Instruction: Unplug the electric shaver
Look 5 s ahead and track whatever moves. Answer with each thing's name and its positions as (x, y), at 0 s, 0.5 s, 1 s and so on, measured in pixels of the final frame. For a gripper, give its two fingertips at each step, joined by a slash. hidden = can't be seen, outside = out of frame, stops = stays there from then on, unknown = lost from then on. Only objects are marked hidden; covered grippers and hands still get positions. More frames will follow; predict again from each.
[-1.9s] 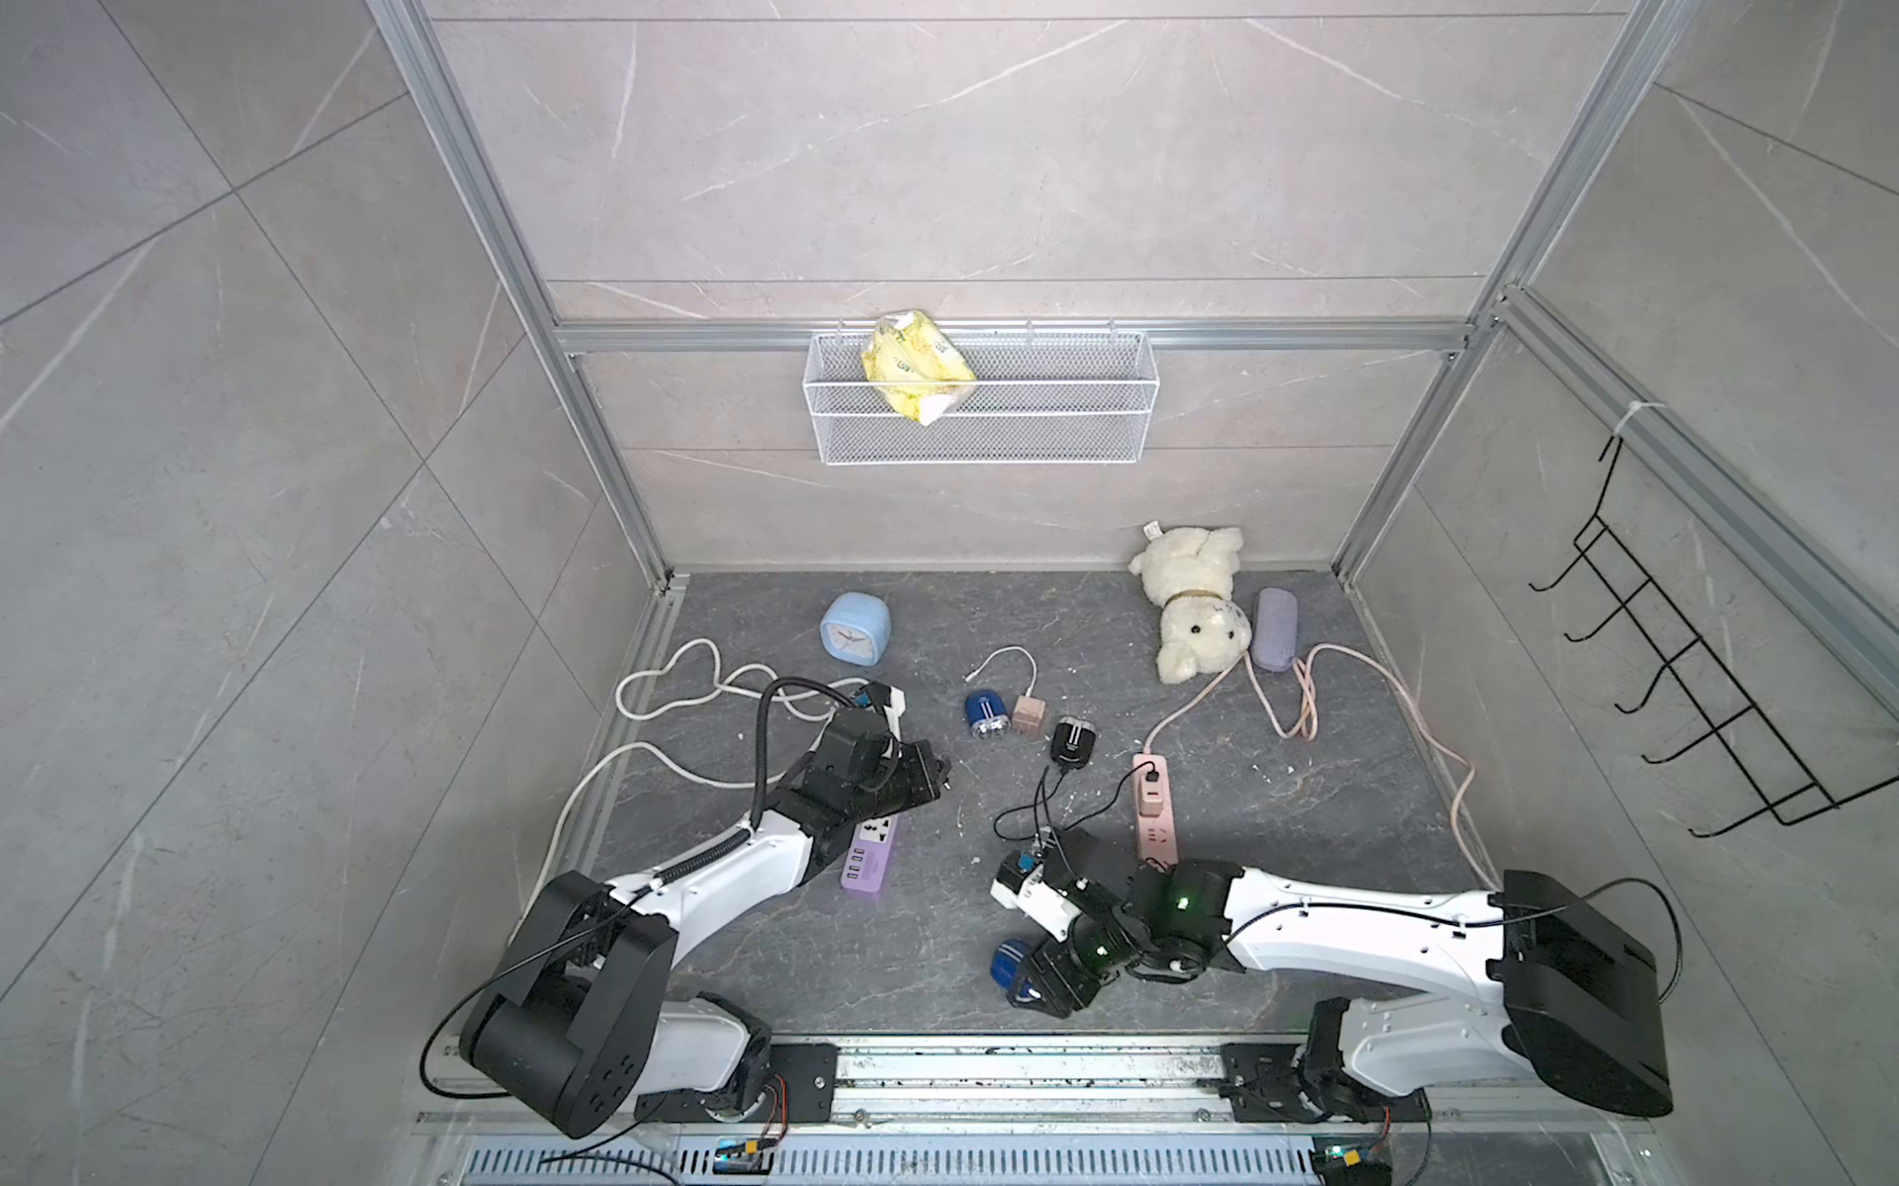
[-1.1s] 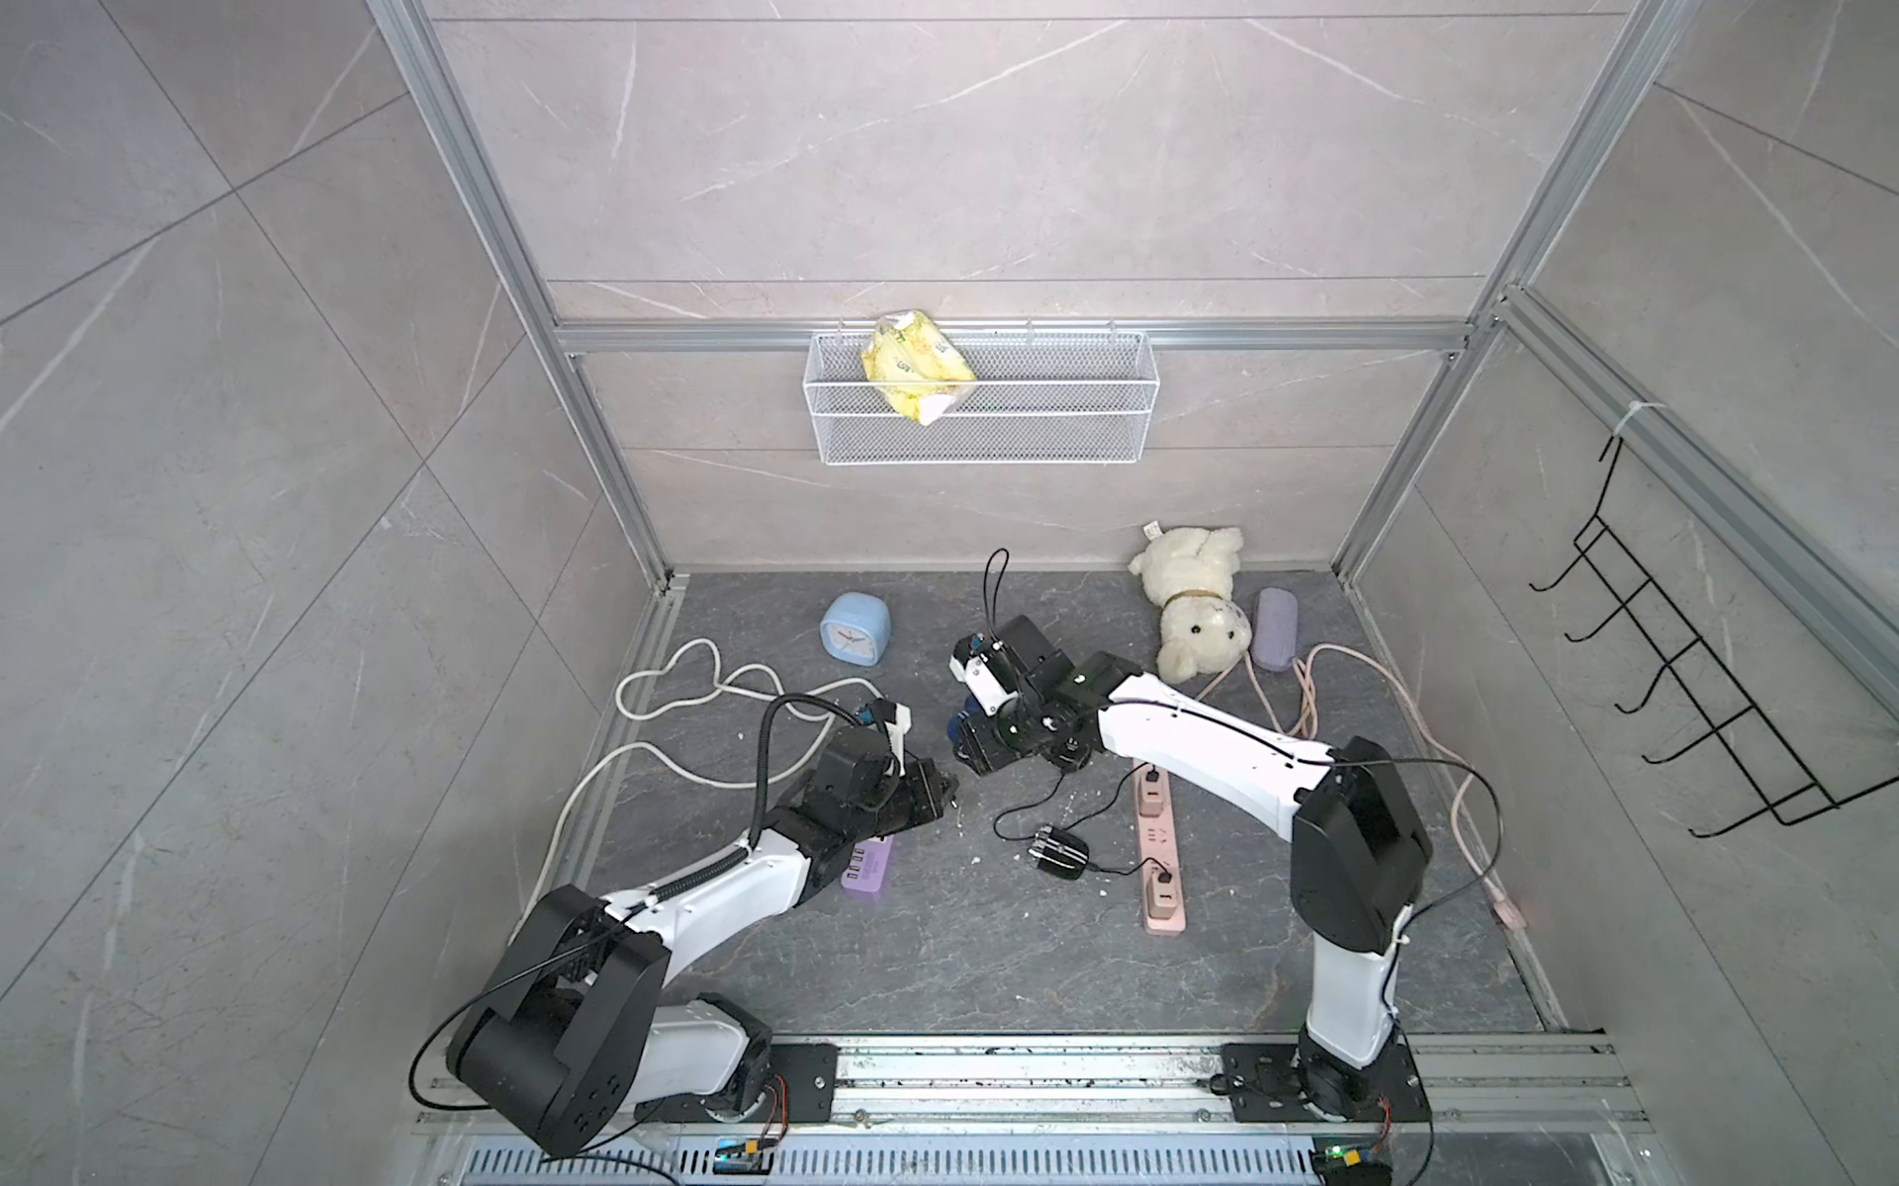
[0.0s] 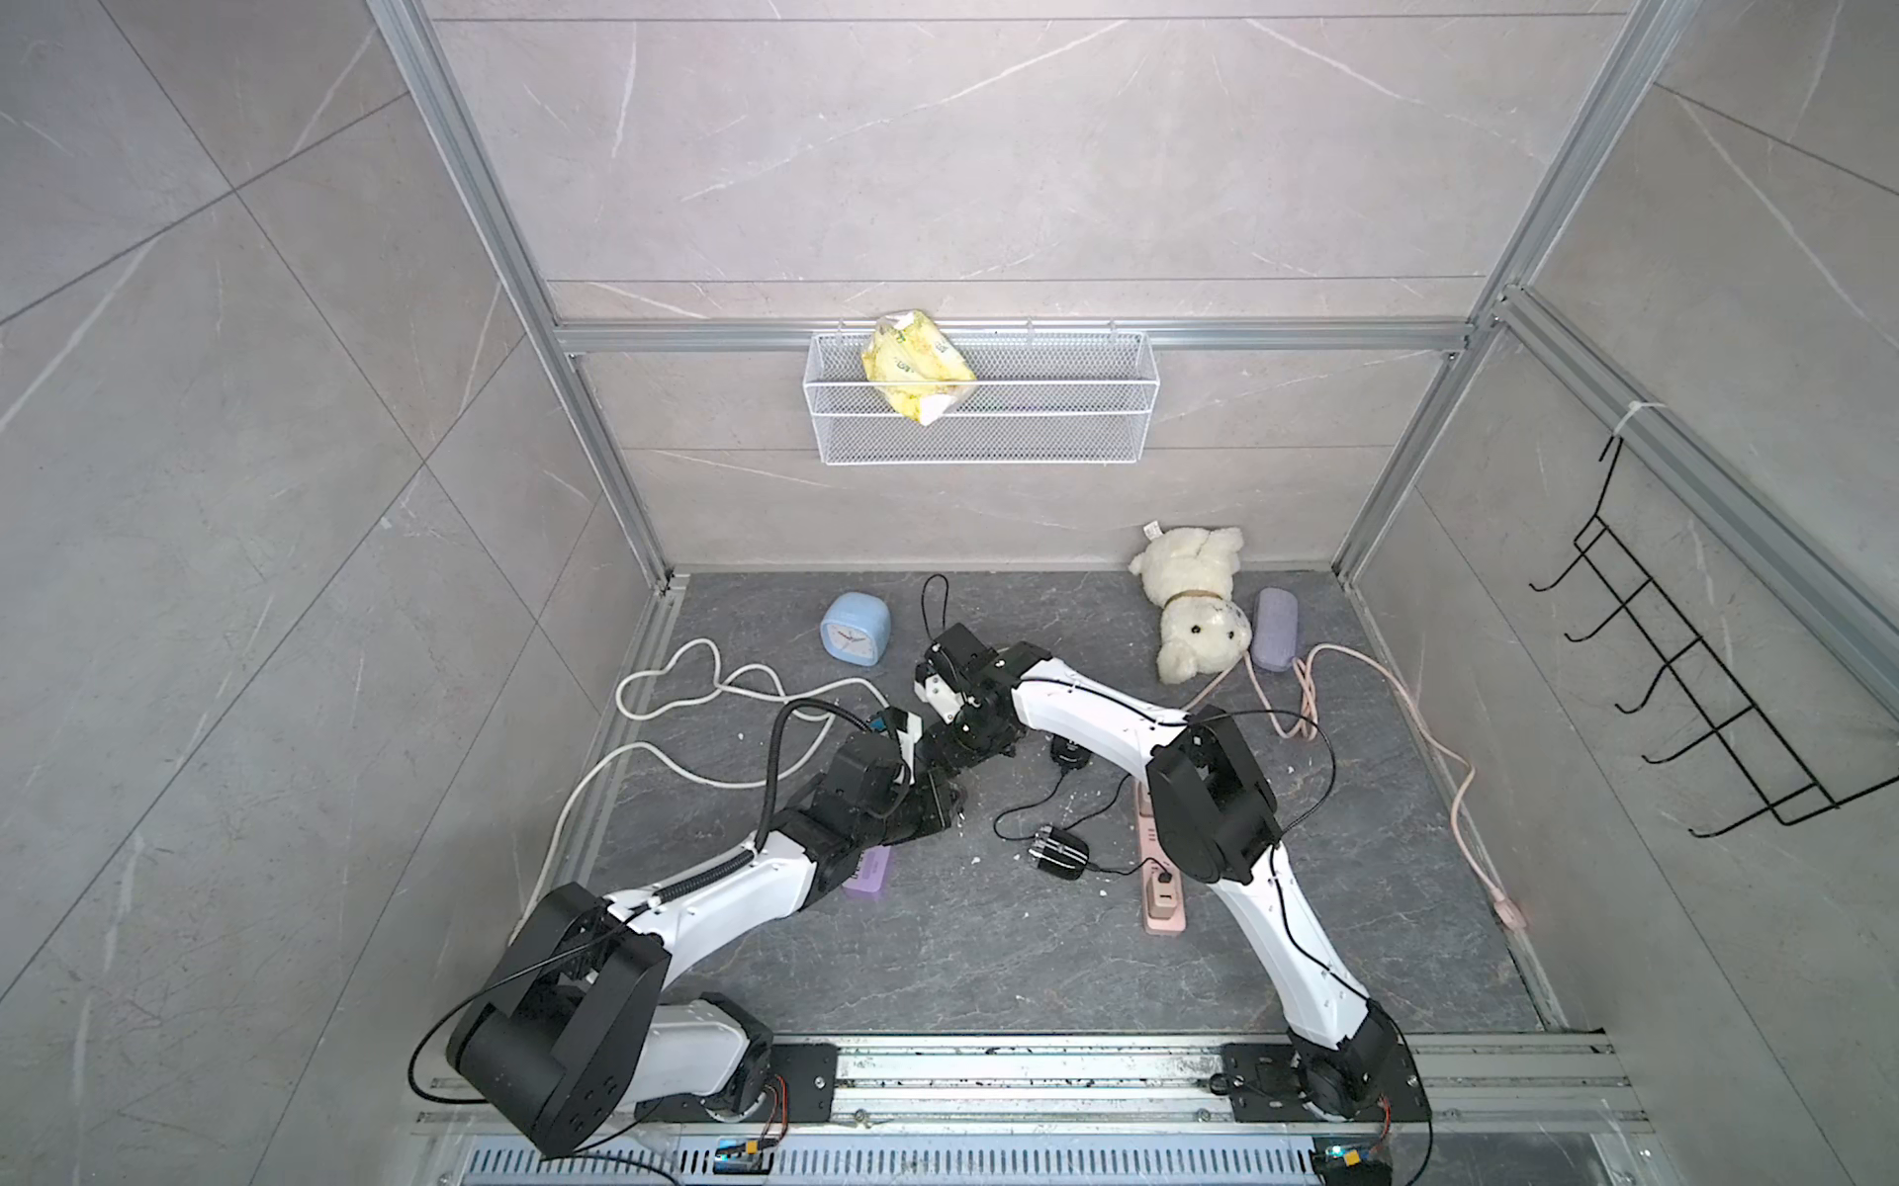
robot's left gripper: (962, 795)/(965, 794) (965, 791)/(968, 790) (960, 806)/(996, 800) (924, 817)/(989, 807) (866, 838)/(935, 823) (838, 862)/(904, 840) (858, 861)/(902, 846) (869, 857)/(916, 842) (879, 851)/(943, 833) (895, 850)/(959, 833) (900, 840)/(972, 824)
robot's right gripper: (933, 771)/(966, 754) (931, 779)/(975, 755) (965, 749)/(1014, 721) (978, 760)/(1027, 732) (960, 777)/(1002, 747) (878, 806)/(907, 761) (871, 818)/(894, 774) (870, 820)/(889, 778) (871, 814)/(885, 781) (902, 795)/(932, 750) (956, 760)/(996, 725)

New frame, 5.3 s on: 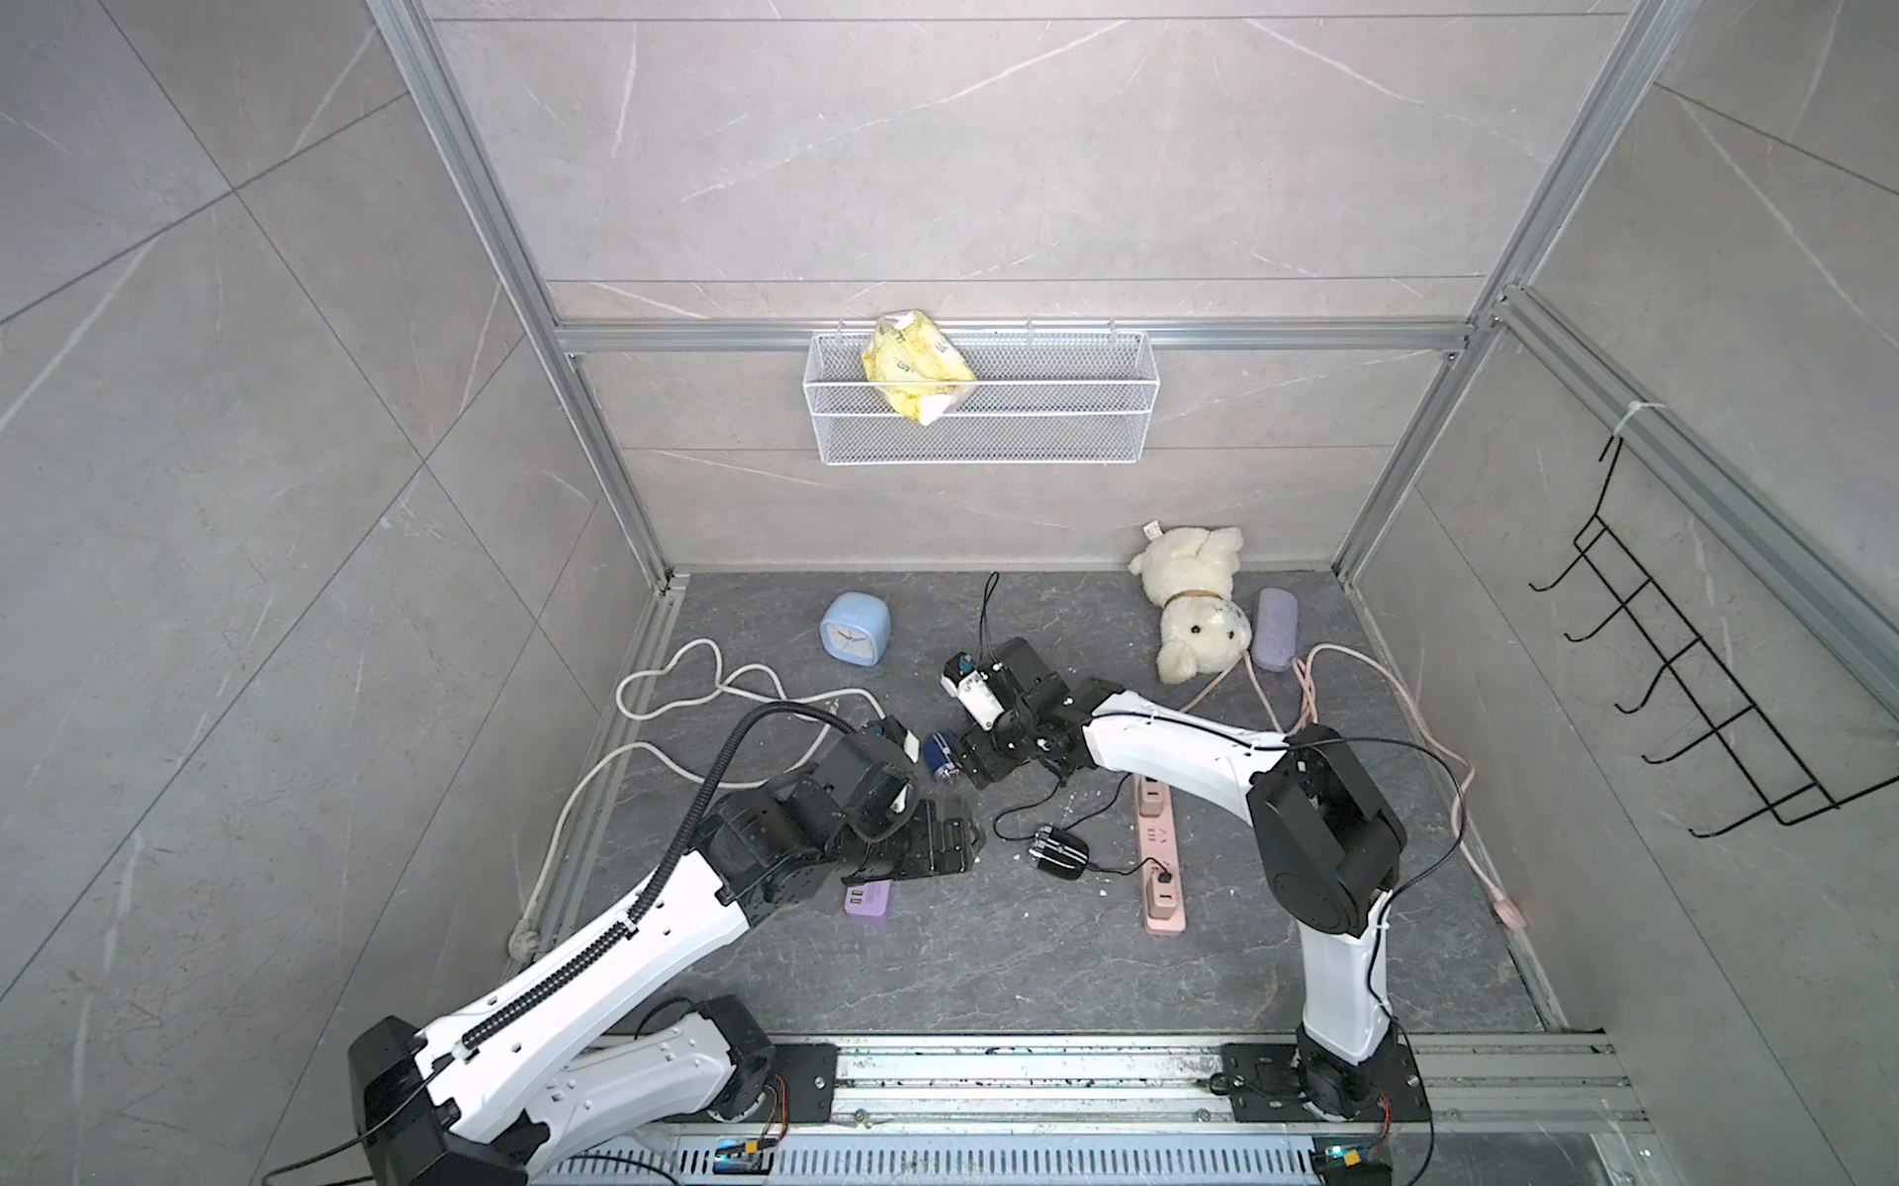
robot's left gripper: (906, 850)/(982, 838) (879, 852)/(957, 841) (869, 856)/(949, 844) (866, 860)/(945, 849) (864, 860)/(943, 848) (858, 864)/(939, 852) (813, 846)/(901, 834) (858, 858)/(862, 857) (863, 848)/(865, 847) (885, 842)/(886, 841) (878, 843)/(880, 842)
robot's right gripper: (955, 763)/(996, 728) (923, 819)/(946, 775) (882, 825)/(897, 776) (868, 830)/(883, 780) (867, 822)/(880, 779) (869, 811)/(877, 783) stops

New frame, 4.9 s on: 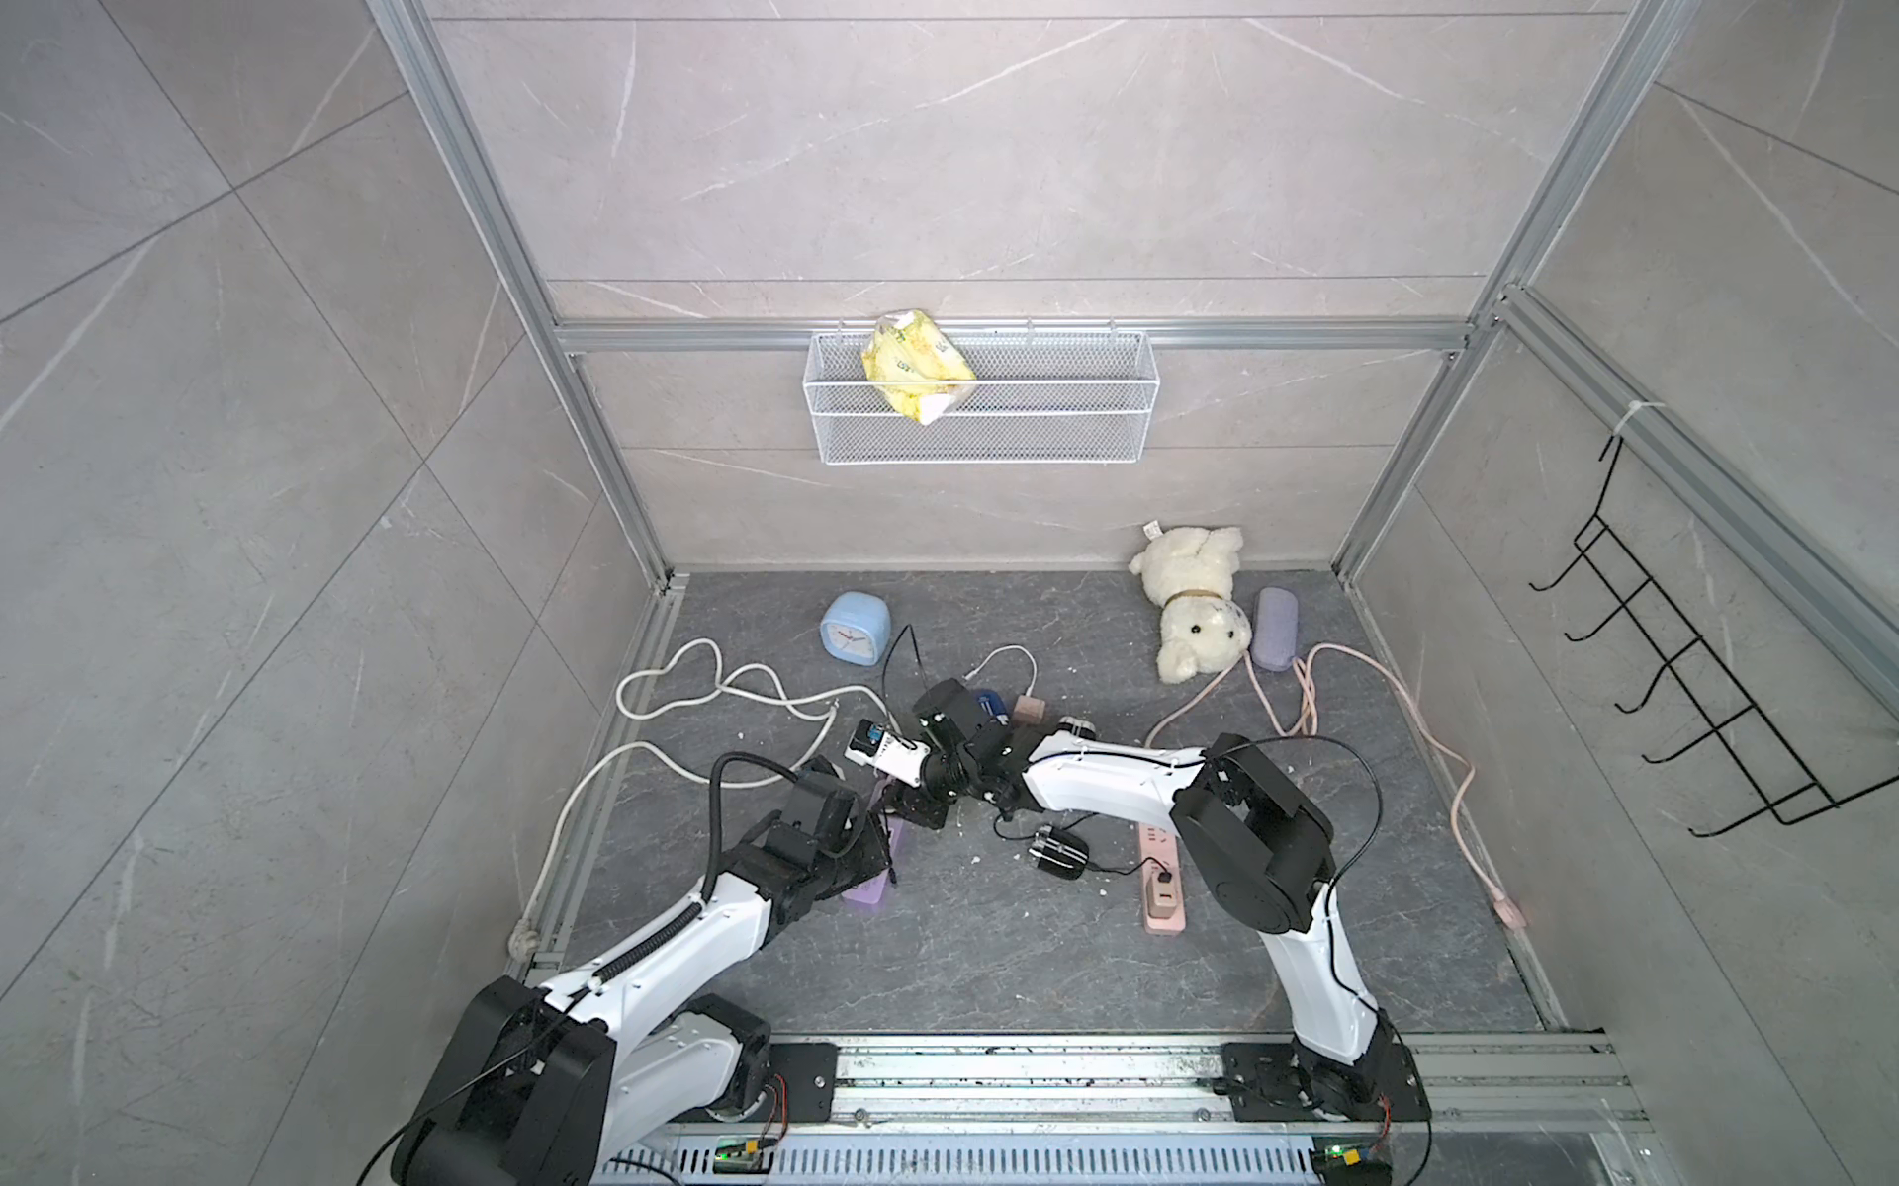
pink plug adapter: (893, 795) (899, 792) (910, 765) (923, 738) hidden hidden hidden hidden hidden hidden hidden
robot's left gripper: (879, 846)/(880, 845) (889, 837)/(890, 836) (890, 835)/(892, 834) (875, 840)/(877, 839) (852, 871)/(853, 870) stops
robot's right gripper: (877, 809)/(886, 782) (880, 806)/(890, 779) (896, 789)/(909, 763) (907, 724)/(925, 701) (913, 737)/(930, 715) (908, 741)/(926, 721) (887, 758)/(903, 739) (875, 768)/(891, 748) (866, 751)/(884, 731) (885, 783)/(903, 764) (883, 733)/(902, 713)

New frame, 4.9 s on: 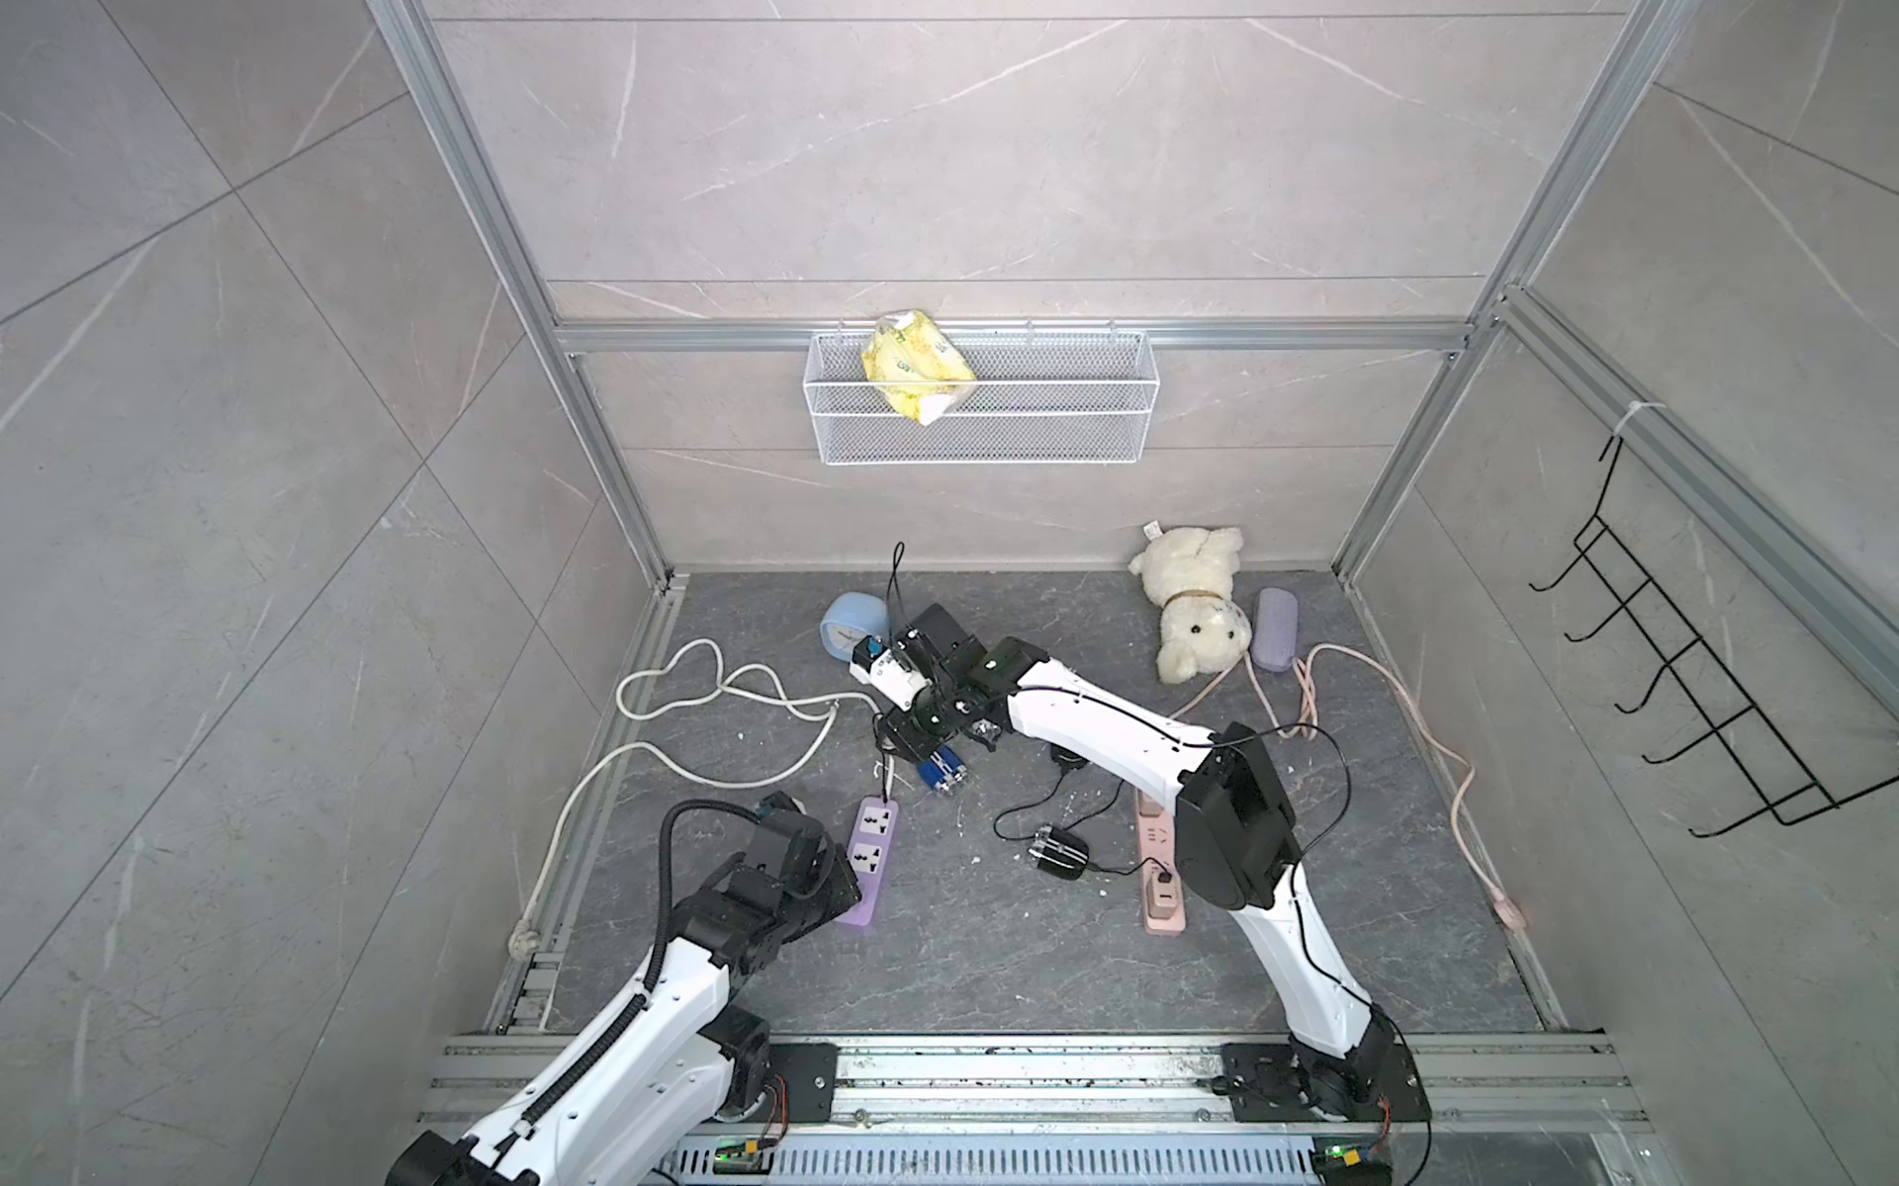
robot's right gripper: (882, 745)/(901, 725) (895, 739)/(915, 721) (911, 750)/(931, 732) (914, 744)/(934, 726) (916, 739)/(936, 722) (914, 738)/(934, 721) (904, 732)/(924, 714) (909, 738)/(930, 719) (906, 736)/(926, 718) (907, 739)/(927, 721) (922, 755)/(942, 737)

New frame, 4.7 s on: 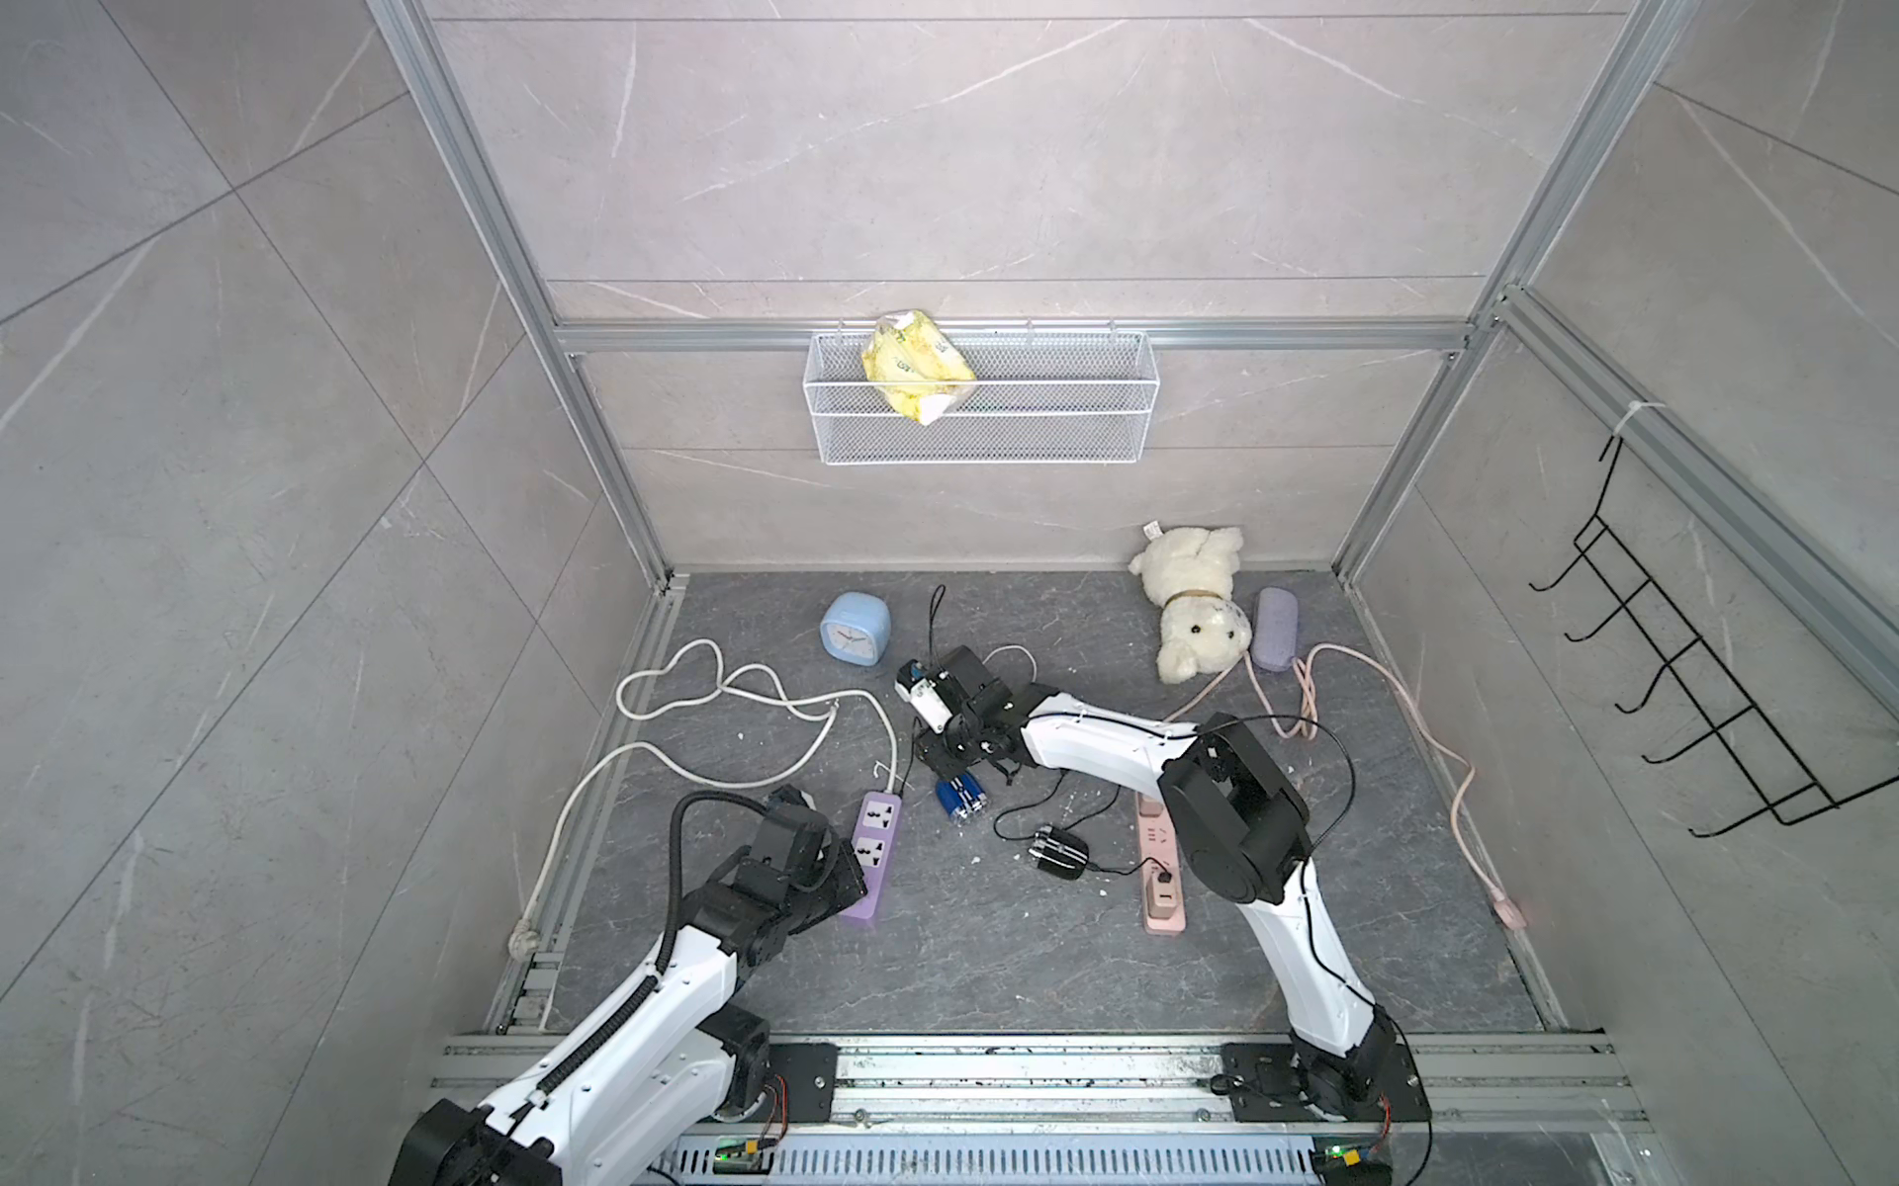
robot's right gripper: (920, 756)/(941, 738) (910, 746)/(930, 729) (903, 759)/(934, 732) (926, 762)/(961, 732) (949, 778)/(988, 751) (956, 782)/(994, 755) (963, 794)/(1000, 768) stops

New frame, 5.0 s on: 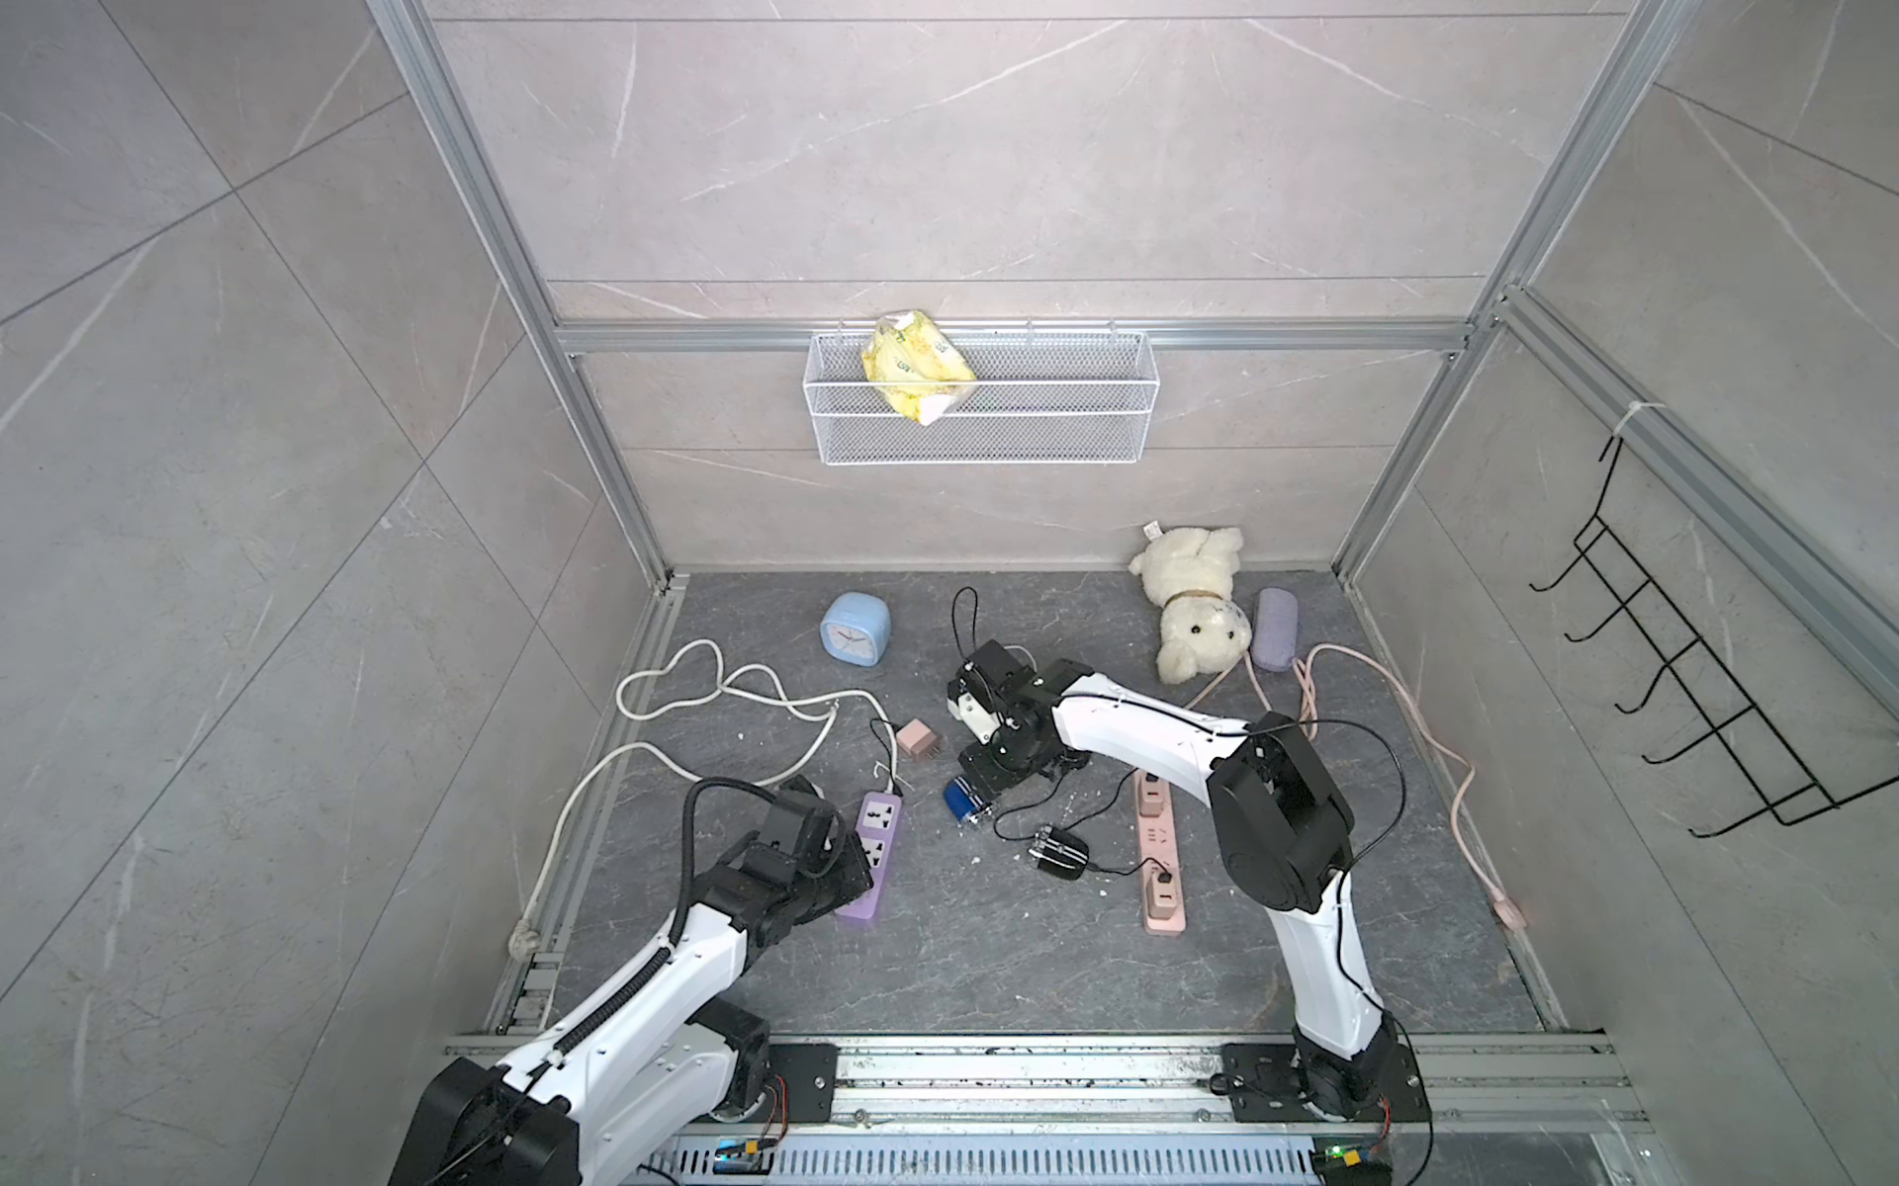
robot's left gripper: (861, 869)/(863, 868) (861, 869)/(863, 868) (861, 868)/(864, 866) (861, 868)/(864, 867) (860, 868)/(864, 867) (860, 868)/(864, 867) (860, 869)/(864, 867) (860, 869)/(864, 867) (860, 869)/(864, 867) (850, 861)/(882, 846) (862, 808)/(921, 796)
robot's right gripper: (975, 790)/(1007, 769) (958, 804)/(993, 777) (964, 795)/(1003, 766) (965, 792)/(1004, 763) (969, 794)/(1008, 766) (973, 798)/(1011, 771) (971, 797)/(1010, 770) (973, 794)/(1011, 768) (972, 795)/(1013, 768) (978, 764)/(1025, 736) (1055, 798)/(1107, 774)

